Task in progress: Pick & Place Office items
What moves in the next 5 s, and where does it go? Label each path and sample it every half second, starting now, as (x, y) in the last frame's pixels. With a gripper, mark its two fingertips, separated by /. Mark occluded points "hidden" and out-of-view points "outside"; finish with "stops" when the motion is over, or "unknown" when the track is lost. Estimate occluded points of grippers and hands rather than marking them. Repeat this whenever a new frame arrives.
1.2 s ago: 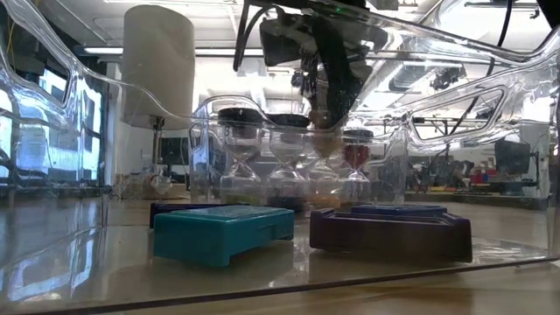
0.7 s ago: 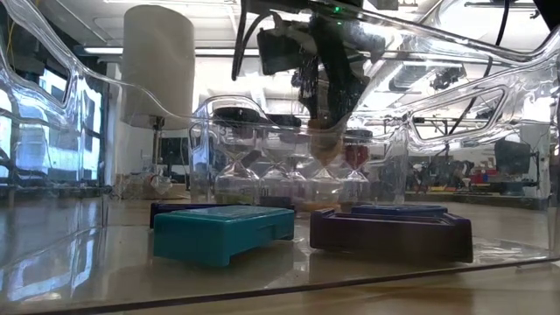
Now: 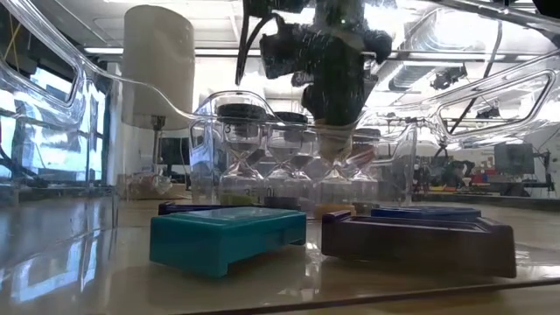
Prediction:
robot's left gripper: outside outside outside outside outside outside outside (148, 20)/(148, 20) (136, 62)/(136, 62) (128, 80)/(128, 80) (123, 73)/(123, 73)
robot's right gripper: (336, 167)/(327, 168) (335, 137)/(326, 144) (361, 96)/(350, 109) (417, 82)/(404, 92) (455, 42)/(455, 42) outside outside (468, 37)/(468, 37) (472, 73)/(472, 73) (469, 79)/(469, 79) (469, 80)/(469, 80)

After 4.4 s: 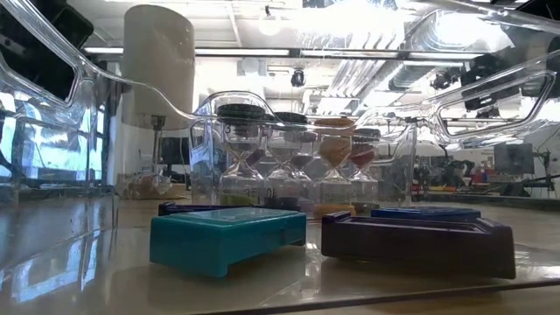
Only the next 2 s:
robot's left gripper: (129, 81)/(129, 81) (128, 71)/(128, 71) (117, 65)/(117, 65) (118, 75)/(118, 75) (122, 52)/(122, 52)
robot's right gripper: (469, 79)/(469, 79) (469, 81)/(469, 81) (458, 86)/(457, 86) (443, 93)/(443, 93) (443, 93)/(443, 93)

